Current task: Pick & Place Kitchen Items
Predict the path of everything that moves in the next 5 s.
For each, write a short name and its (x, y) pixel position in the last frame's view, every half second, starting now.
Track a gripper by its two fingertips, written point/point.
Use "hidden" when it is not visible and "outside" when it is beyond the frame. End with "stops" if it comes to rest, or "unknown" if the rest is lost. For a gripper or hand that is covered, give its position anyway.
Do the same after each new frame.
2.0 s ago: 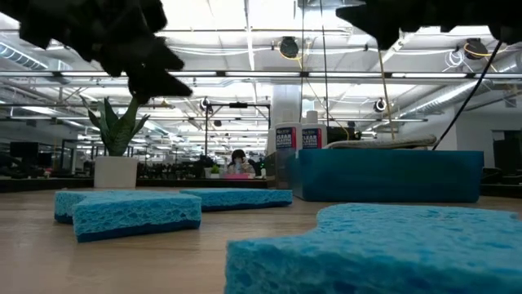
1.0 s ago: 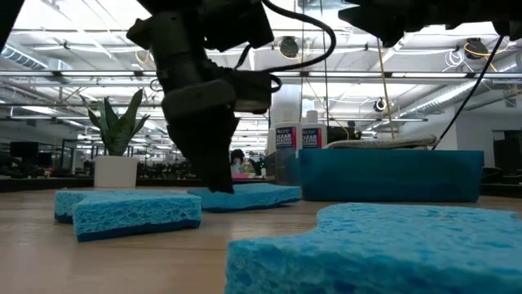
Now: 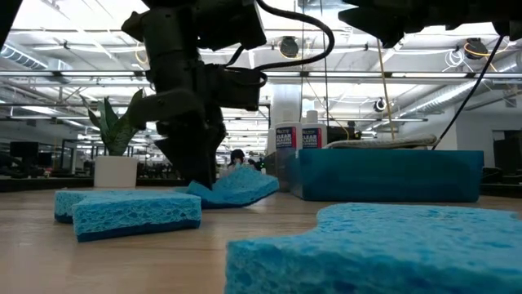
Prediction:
blue sponge: (229, 189) (226, 157) (223, 125) (211, 94) (222, 92) (222, 94) (226, 124) (237, 177) (248, 195) (250, 196) (257, 195)
robot's left gripper: (194, 206)/(190, 209) (194, 172)/(194, 172) (212, 132)/(211, 133) (199, 89)/(199, 90) (209, 88)/(209, 88) (209, 89)/(208, 89) (211, 89)/(211, 90) (208, 93)/(205, 96) (228, 149)/(230, 153) (243, 200)/(239, 214) (228, 220)/(224, 226)
robot's right gripper: outside/(341, 15) outside/(341, 15) (342, 22)/(341, 36) (323, 67)/(326, 76) (260, 71)/(267, 88) (250, 88)/(256, 101) (251, 87)/(252, 93) (251, 90)/(252, 90) (270, 50)/(270, 59) (291, 36)/(288, 49) (291, 37)/(288, 50)

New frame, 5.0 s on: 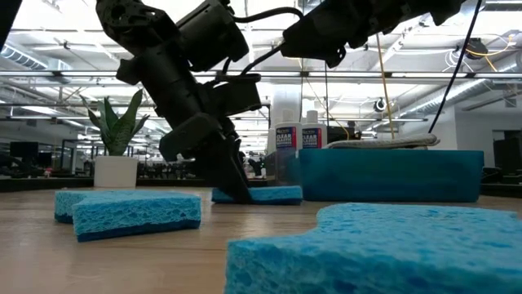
blue sponge: (257, 195) (230, 154) (232, 106) (234, 69) (235, 71) (238, 74) (240, 80) (278, 66) (318, 72) (342, 102) (356, 129)
robot's left gripper: (228, 220)/(224, 226) (222, 159)/(221, 159) (224, 82)/(224, 82) (229, 74)/(229, 75) (230, 75)/(230, 76) (233, 79)/(233, 80) (237, 76)/(239, 86) (194, 19)/(180, 6) (149, 38)/(137, 23) (138, 42)/(126, 26) (138, 43)/(127, 28)
robot's right gripper: (291, 37)/(288, 50) (294, 45)/(291, 56) (295, 52)/(293, 62) (269, 65)/(275, 83) (259, 62)/(264, 86) (261, 72)/(262, 76) (261, 70)/(261, 70) (296, 53)/(296, 53) (331, 59)/(331, 59) (360, 84)/(360, 84) (367, 120)/(367, 120)

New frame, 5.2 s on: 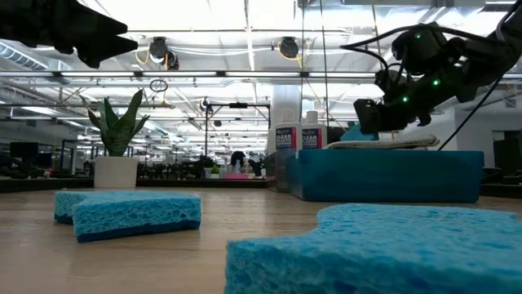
blue sponge: (128, 212) (128, 212) (128, 212) (128, 212) (128, 212) (128, 212) (124, 213) (115, 213) (106, 214) (108, 203) (110, 191)
robot's left gripper: (138, 43)/(127, 28) (138, 44)/(128, 28) (141, 50)/(130, 36) (141, 50)/(130, 35) (139, 47)/(124, 29) (138, 54)/(120, 30) (147, 43)/(112, 13) (145, 97)/(83, 69) (150, 184)/(92, 196) (153, 151)/(66, 151) (135, 223)/(38, 246)
robot's right gripper: (367, 123)/(367, 123) (367, 125)/(368, 125) (359, 126)/(369, 126) (337, 99)/(344, 105) (347, 42)/(342, 56) (368, 9)/(355, 29) outside outside/(337, 4) outside/(339, 12) stops

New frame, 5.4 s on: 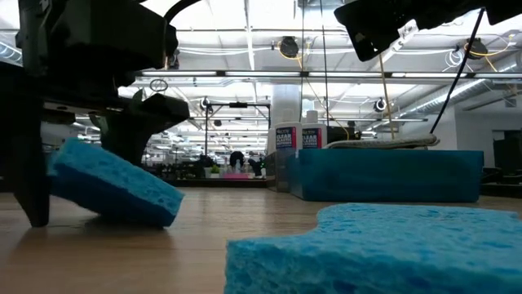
blue sponge: (111, 182) (191, 85) (229, 31) (216, 21) (196, 30) (198, 29) (198, 46) (203, 64) (208, 58) (208, 46) (206, 46)
robot's left gripper: (133, 223)/(61, 240) (165, 135)/(163, 136) (232, 70)/(231, 70) (222, 49)/(222, 48) (211, 47)/(211, 47) (213, 43)/(213, 42) (212, 54)/(212, 53) (217, 77)/(217, 77) (222, 69)/(222, 69) (221, 66)/(221, 65) (213, 70)/(212, 69)
robot's right gripper: outside/(340, 14) outside/(337, 13) outside outside/(367, 2) (324, 1)/(323, 15) (321, 18)/(323, 28) (328, 44)/(325, 54) (342, 37)/(338, 49) (343, 31)/(338, 42) (347, 27)/(343, 42) outside/(346, 6)

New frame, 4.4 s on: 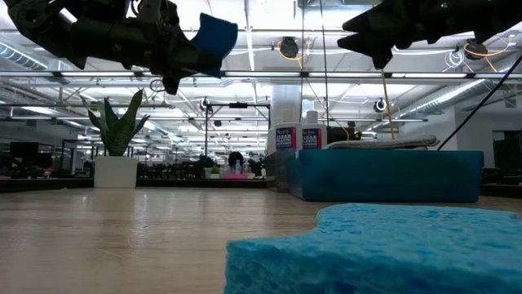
blue sponge: (209, 46) (207, 46) (204, 47) (202, 47) (210, 35) (254, 16) (286, 17) (296, 22) stops
robot's left gripper: (222, 62)/(222, 61) (213, 71)/(213, 70) (213, 72)/(213, 70) (214, 65)/(213, 64) (219, 52)/(219, 51) (266, 34)/(266, 31) (310, 30)/(311, 28) (309, 38)/(309, 36) stops
robot's right gripper: (345, 25)/(341, 39) outside/(346, 7) outside/(346, 7) outside/(345, 8) outside/(345, 8) outside/(345, 8) outside/(340, 14) (321, 5)/(315, 21) (310, 4)/(304, 21) (306, 11)/(303, 22) (305, 16)/(304, 17)

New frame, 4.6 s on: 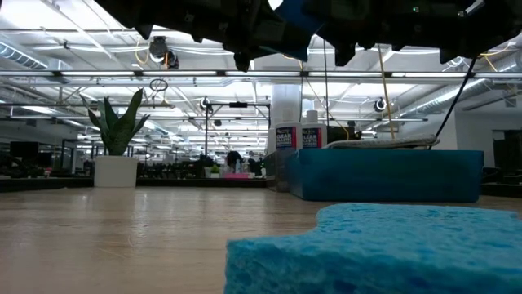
blue sponge: (294, 23) (294, 23) (294, 22) (297, 24) (313, 36) (329, 47) (329, 49) (329, 49) (330, 53) (334, 64) (339, 76)
robot's left gripper: (309, 39)/(309, 38) (308, 41)/(310, 36) (308, 38)/(310, 31) (307, 40)/(313, 14) (306, 43)/(313, 15) (306, 43)/(313, 15) outside outside outside outside outside
robot's right gripper: (306, 13)/(303, 21) (305, 16)/(304, 17) (305, 16)/(305, 16) (308, 11)/(308, 12) (330, 13)/(330, 13) (337, 35)/(337, 35) (337, 37)/(337, 37) (337, 36)/(337, 37) (337, 36)/(337, 37) (340, 52)/(340, 52) (347, 61)/(347, 61)

